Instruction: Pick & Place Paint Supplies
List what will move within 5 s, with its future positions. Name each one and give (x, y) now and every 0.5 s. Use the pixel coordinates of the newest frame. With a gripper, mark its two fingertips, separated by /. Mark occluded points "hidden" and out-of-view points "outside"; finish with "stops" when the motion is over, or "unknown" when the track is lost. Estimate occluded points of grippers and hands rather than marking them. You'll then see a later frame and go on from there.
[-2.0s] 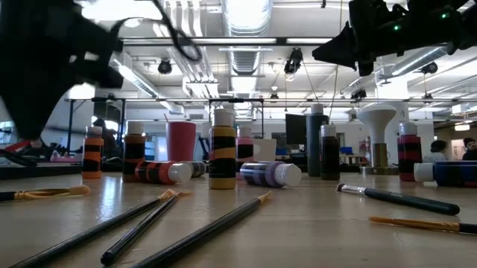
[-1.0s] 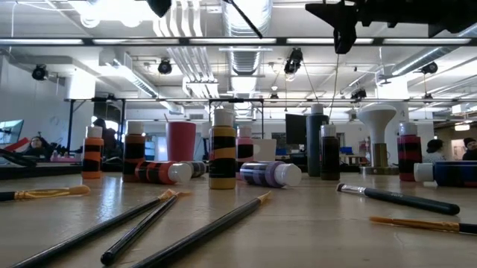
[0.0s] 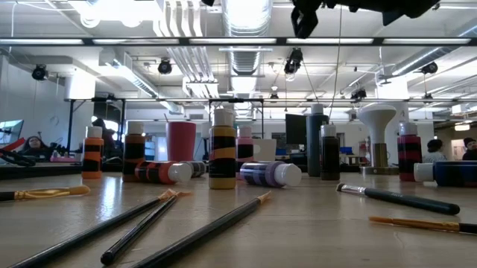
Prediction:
thin black paintbrush: hidden (282, 3) (285, 4) (298, 4) (299, 5) (295, 6) (287, 4) (276, 5) (270, 5) stops

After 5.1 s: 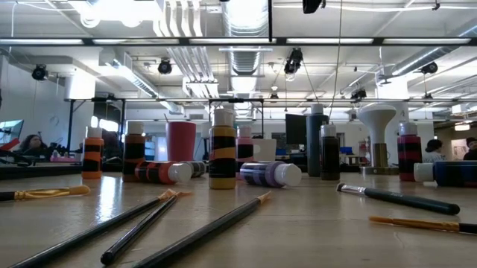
thin black paintbrush: (270, 7) (235, 15) (211, 37) (196, 58) (187, 76) (181, 88) (183, 98) (185, 113) (184, 123) (183, 127) hidden
robot's left gripper: outside outside (219, 1)/(219, 1) (204, 32)/(204, 32) (191, 48)/(192, 48) (184, 63)/(184, 63) (187, 69)/(187, 69) (192, 89)/(192, 89) (191, 97)/(191, 97) (191, 109)/(191, 109) (189, 113)/(191, 113)
robot's right gripper: outside outside/(277, 9) (283, 23)/(285, 31) (288, 28)/(290, 35) (304, 18)/(305, 26) (315, 23)/(316, 30) (315, 23)/(316, 31) (315, 23)/(316, 30) (316, 28)/(316, 34) stops

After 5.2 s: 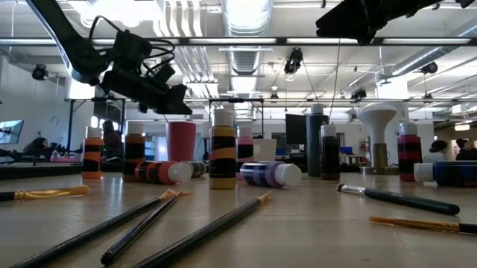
robot's left gripper: (189, 112)/(191, 112) (192, 66)/(193, 65) (181, 33)/(181, 30) (180, 36)/(180, 34) (179, 38)/(180, 35) (179, 38)/(180, 36) (172, 35)/(172, 33) (145, 18)/(145, 16) (128, 43)/(128, 42) (113, 37)/(113, 36) (95, 48)/(95, 48)
robot's right gripper: (316, 27)/(316, 34) (334, 8)/(333, 11) outside outside outside outside outside outside outside outside outside

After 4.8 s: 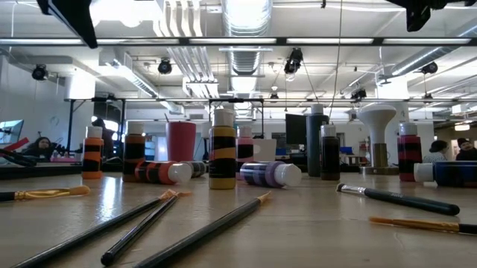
tall dark green paint bottle: (317, 141) (317, 141) (317, 141) (317, 141) (317, 141) (317, 141) (316, 137) (311, 120) (306, 103) (296, 91) (269, 98)
robot's right gripper: outside outside (356, 40)/(356, 40) (343, 71)/(348, 74) (326, 90)/(334, 93) (314, 101)/(322, 103) (309, 113)/(318, 114) (312, 113)/(316, 114) (303, 82)/(308, 83) (292, 58)/(296, 60) (262, 77)/(265, 78)

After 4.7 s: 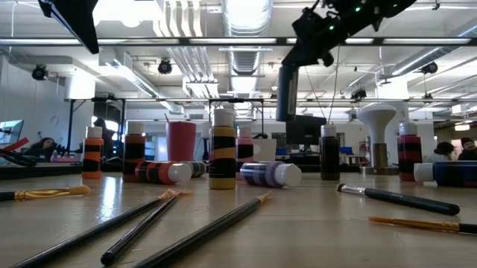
tall dark green paint bottle: (288, 90) (256, 103) (252, 122) (254, 135) (254, 141) stops
robot's left gripper: (96, 53)/(96, 52) (96, 53)/(96, 52) (96, 53)/(97, 52) (98, 52)/(99, 51) (100, 51)/(101, 51) (101, 51)/(102, 50) (101, 51)/(102, 50) (103, 50)/(104, 50) (116, 45)/(117, 45) (120, 43)/(121, 43) (121, 43)/(121, 43)
robot's right gripper: (282, 64)/(285, 67) (252, 79)/(256, 80) (248, 98)/(251, 99) (250, 111)/(253, 112) (249, 120)/(253, 120) (249, 120)/(255, 121) (250, 105)/(257, 106) (263, 74)/(267, 75) (301, 22)/(299, 28) outside outside

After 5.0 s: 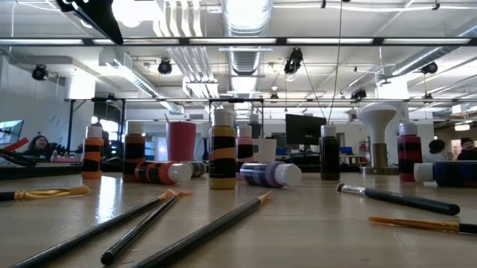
black paintbrush with orange bristles: (446, 227) (446, 227) (446, 227) (446, 227) (446, 227) (447, 228) (449, 227) (445, 211) (435, 161) (417, 83) (399, 4)
robot's left gripper: (121, 43)/(121, 43) (121, 43)/(121, 43) (121, 43)/(121, 43) (121, 43)/(122, 43) (121, 43)/(122, 43) (121, 43)/(122, 43) (121, 43)/(122, 43) (121, 43)/(122, 43) (122, 42)/(123, 42) (135, 47)/(136, 46) (180, 44)/(188, 40)
robot's right gripper: outside (369, 63)/(356, 72) (380, 134)/(357, 140) (362, 158)/(348, 162) (363, 226)/(352, 221) (383, 234)/(374, 230) (387, 236)/(382, 233) (375, 228)/(374, 228) (357, 130)/(357, 130) (336, 13)/(336, 13) outside

